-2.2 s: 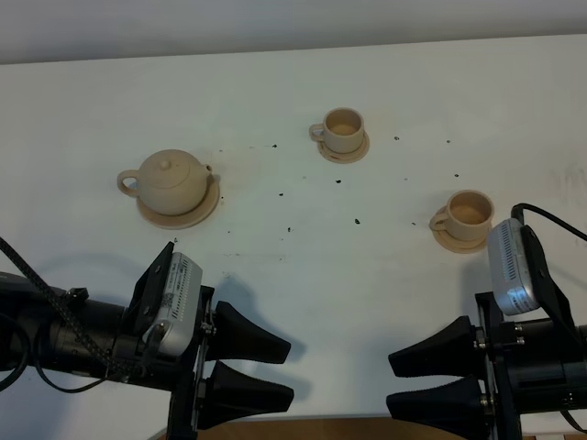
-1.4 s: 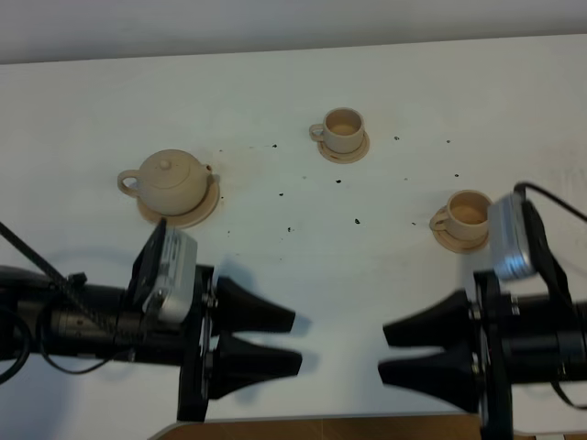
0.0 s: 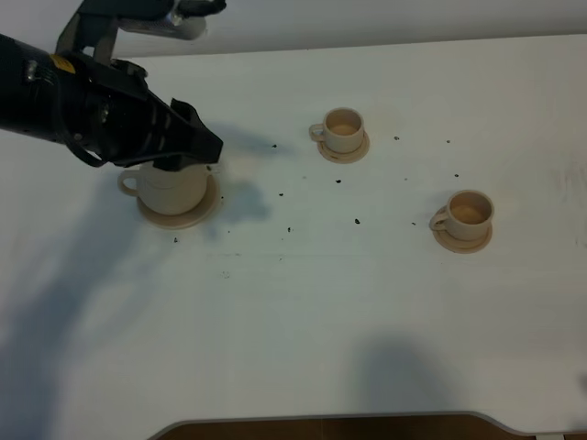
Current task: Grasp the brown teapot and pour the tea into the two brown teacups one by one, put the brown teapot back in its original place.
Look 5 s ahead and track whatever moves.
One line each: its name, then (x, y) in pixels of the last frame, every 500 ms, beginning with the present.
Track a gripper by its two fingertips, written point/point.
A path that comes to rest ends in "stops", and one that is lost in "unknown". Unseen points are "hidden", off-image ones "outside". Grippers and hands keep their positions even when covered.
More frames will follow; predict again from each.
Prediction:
left gripper: (198, 117)/(220, 152) (220, 133)/(235, 162) (227, 142)/(237, 167) (226, 132)/(234, 155) (220, 113)/(232, 135) (170, 154)/(203, 171) (155, 161)/(174, 181) (139, 168)/(145, 191) (128, 174)/(122, 200) (131, 183)/(128, 209) (132, 196)/(134, 218)

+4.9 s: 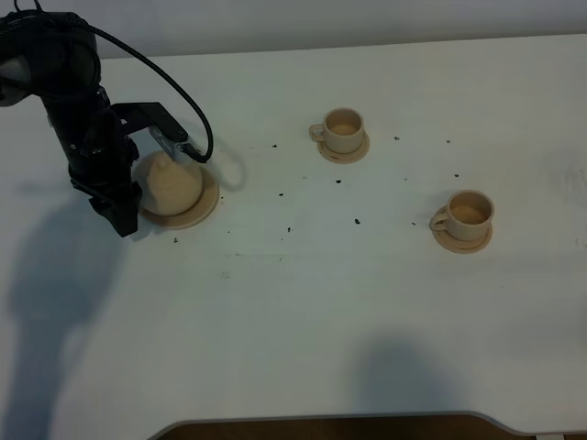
left gripper: (132, 196)/(133, 220) (130, 197)/(138, 211) (129, 200)/(143, 210) (127, 203)/(146, 209) (129, 207)/(149, 208) (130, 208)/(150, 208) (131, 209)/(150, 209) (132, 210)/(150, 209) (132, 210)/(147, 212) (131, 207)/(146, 208) (134, 206)/(147, 202)

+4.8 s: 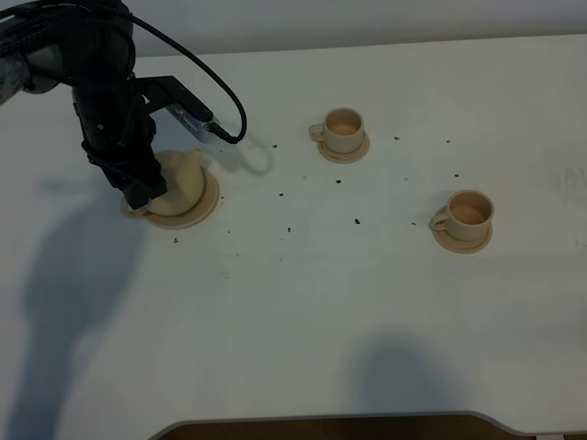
brown teapot: (169, 183) (169, 183) (169, 183) (169, 183) (170, 183) (172, 182) (174, 181) (224, 161) (273, 140) (334, 137) (394, 151)
left gripper: (133, 204)/(147, 202) (136, 208)/(148, 203) (136, 208)/(149, 203) (133, 206)/(146, 202) (130, 203)/(144, 201) (133, 202)/(146, 200) (136, 200)/(149, 199) (183, 175)/(194, 178) (231, 149)/(240, 156) (290, 142)/(298, 151) (349, 152)/(356, 161)

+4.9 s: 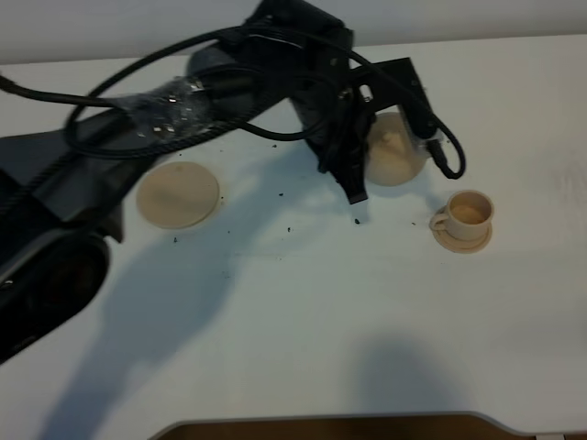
brown teapot: (392, 149) (404, 160) (410, 162) (415, 164) (422, 167) hidden hidden hidden hidden hidden hidden
left gripper: (347, 151)/(354, 160) (361, 156)/(366, 166) (371, 151)/(376, 161) (382, 146)/(385, 156) (393, 144)/(395, 155) (402, 144)/(404, 155) (410, 144)/(410, 155) (416, 144)/(414, 155) (419, 142)/(415, 153) (424, 137)/(418, 146) (427, 133)/(420, 142)

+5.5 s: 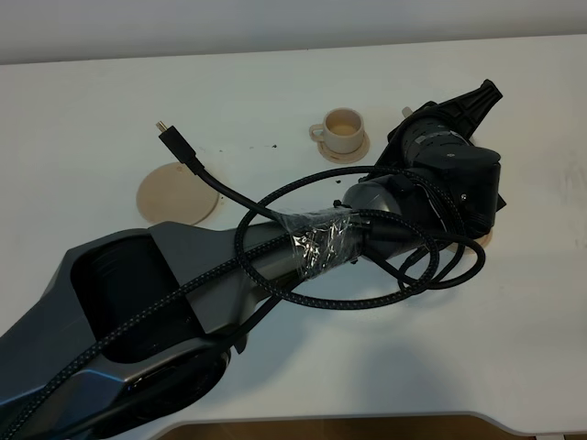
brown teapot: hidden hidden hidden hidden hidden hidden hidden (410, 213) (411, 219) (402, 213) (373, 175)
left gripper: (428, 133)/(421, 141) (429, 132)/(421, 140) (430, 131)/(421, 138) (431, 131)/(421, 138) (434, 131)/(425, 138) (430, 133)/(422, 141) (410, 137)/(407, 147) (384, 172)/(385, 184) (370, 211)/(373, 222) (358, 212)/(363, 222) (329, 180)/(335, 189)

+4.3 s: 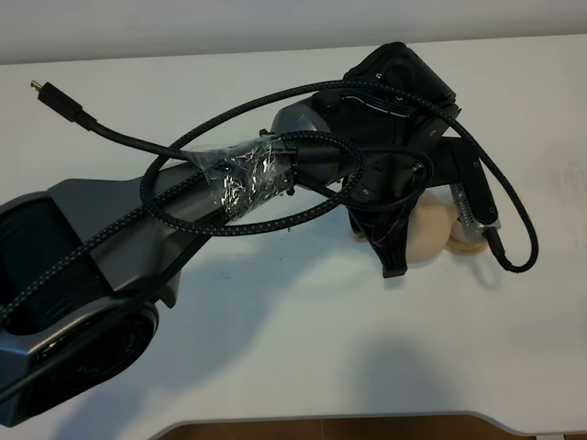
brown teapot: (413, 226) (383, 189) (354, 151) (279, 125) (270, 110) (277, 98) (284, 91) (290, 88) (296, 88) stops
left gripper: (369, 224)/(373, 234) (339, 192)/(345, 201) (310, 159)/(316, 169) (237, 134)/(245, 142) (231, 112)/(238, 121) (241, 91)/(247, 100) (251, 76)/(255, 86) (260, 66)/(263, 76) (268, 64)/(269, 74) (271, 65)/(271, 75) (275, 63)/(273, 73)

